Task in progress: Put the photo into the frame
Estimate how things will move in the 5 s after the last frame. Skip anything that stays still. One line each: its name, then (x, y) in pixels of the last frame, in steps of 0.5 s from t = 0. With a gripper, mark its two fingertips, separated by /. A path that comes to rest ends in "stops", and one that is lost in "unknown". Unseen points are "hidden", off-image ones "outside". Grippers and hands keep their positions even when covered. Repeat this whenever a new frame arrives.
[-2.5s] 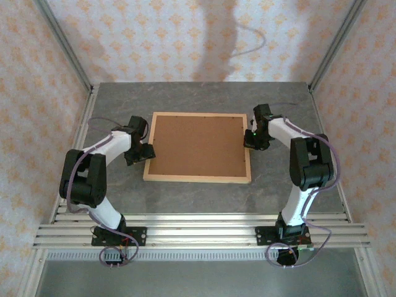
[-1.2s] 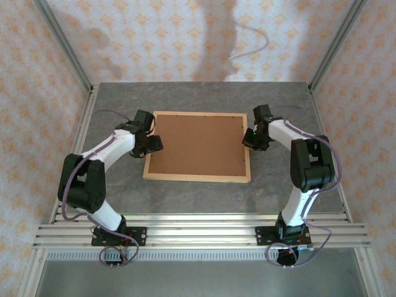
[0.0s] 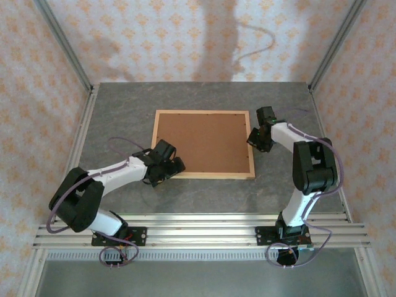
wooden picture frame with photo: (201, 143) (200, 139) (199, 134) (197, 129) (204, 141) (209, 146) (215, 143) (222, 141) stops
robot's left gripper: (162, 179)/(180, 169) (157, 168)/(174, 157) (154, 150)/(171, 139) (164, 155)/(180, 144) (166, 154)/(182, 144) (167, 151)/(185, 142) (181, 132)/(197, 124) (163, 136)/(179, 126) (159, 158)/(175, 147) stops
robot's right gripper: (254, 145)/(254, 146) (248, 131)/(261, 136) (233, 105)/(251, 107) (228, 108)/(243, 109) (238, 133)/(253, 137) (240, 153)/(256, 158) (239, 153)/(257, 157) (209, 163)/(227, 156) (193, 187)/(202, 167) (195, 191)/(198, 169) (194, 191)/(197, 170)

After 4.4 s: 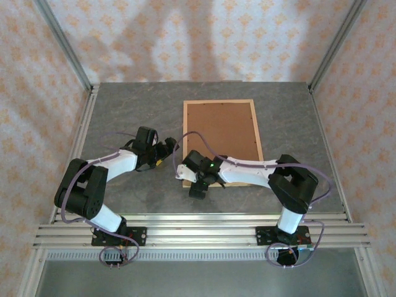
wooden picture frame with photo: (222, 141) (220, 141) (219, 138) (220, 135) (220, 136) (221, 137) (222, 136) (224, 133) (225, 132) stops
robot's left gripper: (162, 159)/(177, 147) (162, 160)/(177, 148) (162, 160)/(177, 148) (165, 162)/(178, 149) (175, 160)/(184, 147) (186, 155)/(190, 145) (186, 154)/(188, 149) (189, 151)/(191, 147) (189, 150)/(191, 146) (189, 150)/(191, 146) (183, 152)/(190, 138)
robot's right gripper: (195, 191)/(199, 170) (194, 192)/(197, 170) (190, 173)/(190, 173) (191, 174)/(191, 174) (191, 173)/(191, 173) (191, 173)/(191, 173) (192, 173)/(193, 171) (193, 180)/(198, 165) (199, 177)/(203, 163) (201, 167)/(202, 161) (201, 167)/(202, 162)

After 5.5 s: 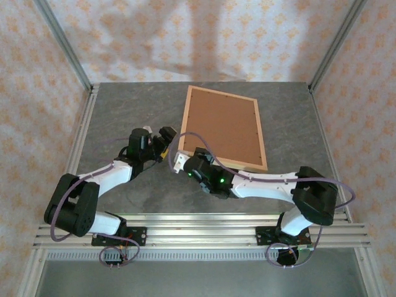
wooden picture frame with photo: (223, 126) (235, 116) (246, 106) (256, 109) (266, 111) (274, 114) (274, 116) (270, 119) (258, 120) (237, 123) (228, 127)
robot's left gripper: (168, 148)/(176, 133) (169, 152)/(176, 136) (178, 150)/(186, 135) (189, 146)/(196, 131) (200, 145)/(212, 133) (204, 144)/(221, 140) (209, 147)/(228, 146) (210, 148)/(227, 148) (199, 152)/(216, 153) (179, 162)/(197, 162) (176, 163)/(194, 164)
robot's right gripper: (194, 155)/(196, 150) (204, 135)/(209, 130) (235, 128)/(243, 126) (262, 135)/(268, 137) (274, 138)/(279, 142) (274, 144)/(278, 149) (274, 148)/(276, 153) (274, 151)/(276, 156) (267, 155)/(269, 160) (254, 159)/(257, 164) (252, 163)/(255, 167)

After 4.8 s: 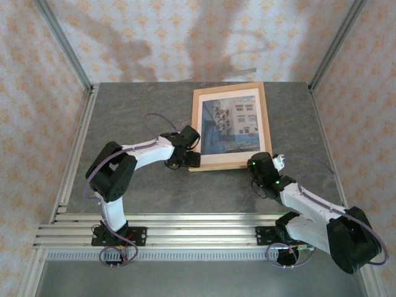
wooden picture frame with photo: (230, 126) (225, 129) (223, 129) (222, 130) (219, 130) (216, 130) (213, 130) (211, 129) stops
robot's left gripper: (177, 162)/(194, 163) (174, 164)/(192, 165) (173, 165)/(191, 166) (170, 164)/(189, 165) (170, 164)/(187, 164) (174, 164)/(184, 164) (169, 164)/(176, 163) (165, 164)/(175, 163) (149, 153)/(169, 151) (117, 139)/(139, 134) (110, 143)/(131, 139)
robot's right gripper: (253, 161)/(255, 166) (251, 164)/(253, 169) (250, 165)/(255, 172) (253, 147)/(269, 155) (257, 145)/(267, 147) (253, 151)/(258, 152) (246, 149)/(248, 149) (243, 146)/(246, 146) (256, 133)/(263, 135) (274, 137)/(291, 143) (272, 137)/(293, 144)

